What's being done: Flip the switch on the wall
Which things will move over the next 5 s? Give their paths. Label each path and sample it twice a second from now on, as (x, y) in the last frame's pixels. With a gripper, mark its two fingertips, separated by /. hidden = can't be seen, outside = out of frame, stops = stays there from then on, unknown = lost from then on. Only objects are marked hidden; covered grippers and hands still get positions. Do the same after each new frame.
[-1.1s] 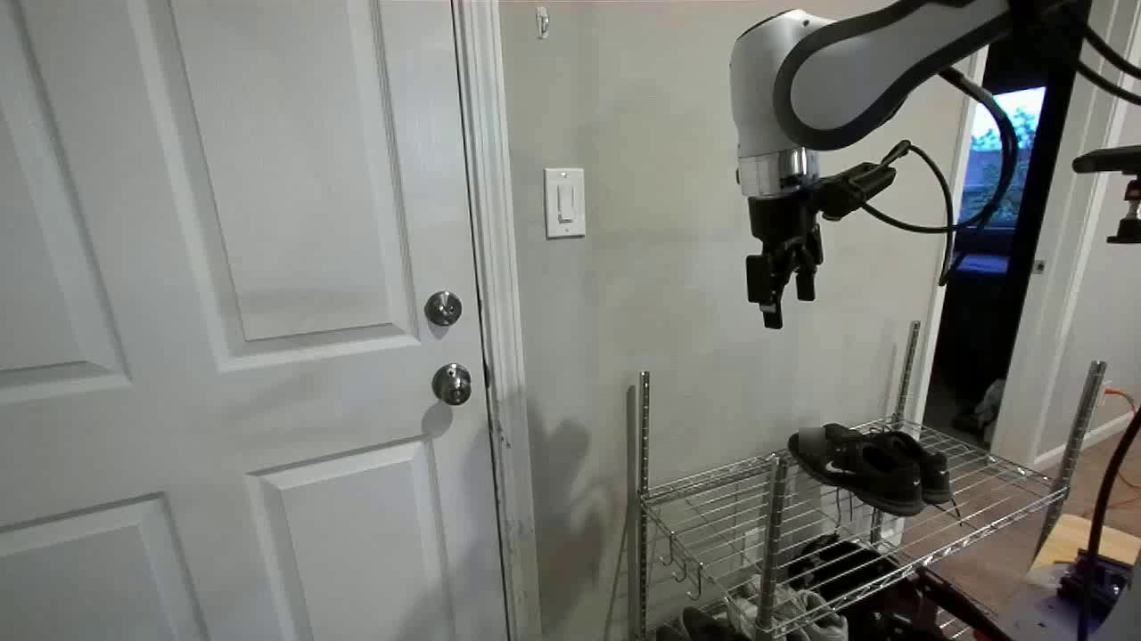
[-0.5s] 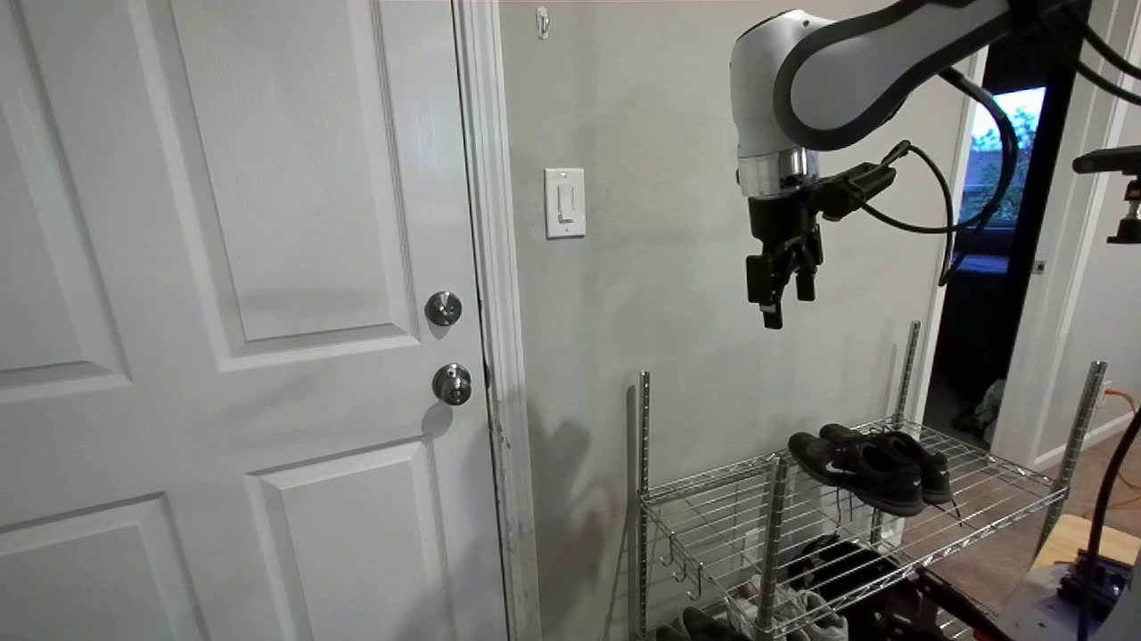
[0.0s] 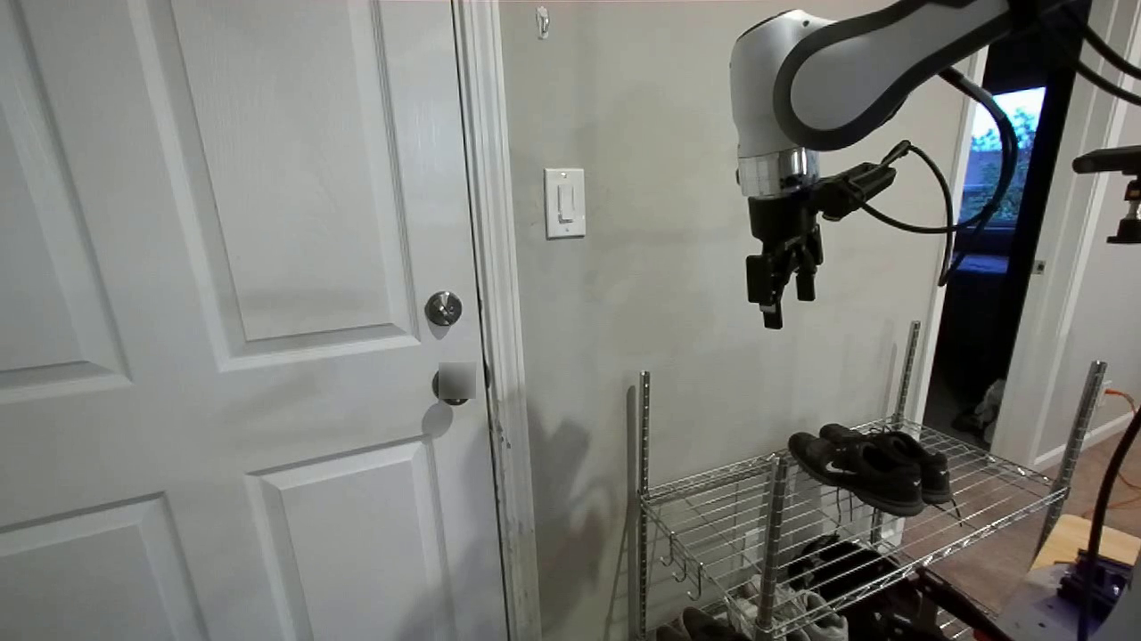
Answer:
gripper: (806, 300)/(775, 326) (806, 300)/(775, 326) (794, 298)/(763, 323) (722, 277)/(689, 296) (670, 246)/(649, 256) (627, 235)/(623, 237) (603, 222)/(601, 223) (587, 220)/(585, 221) (577, 220)/(576, 221) stops

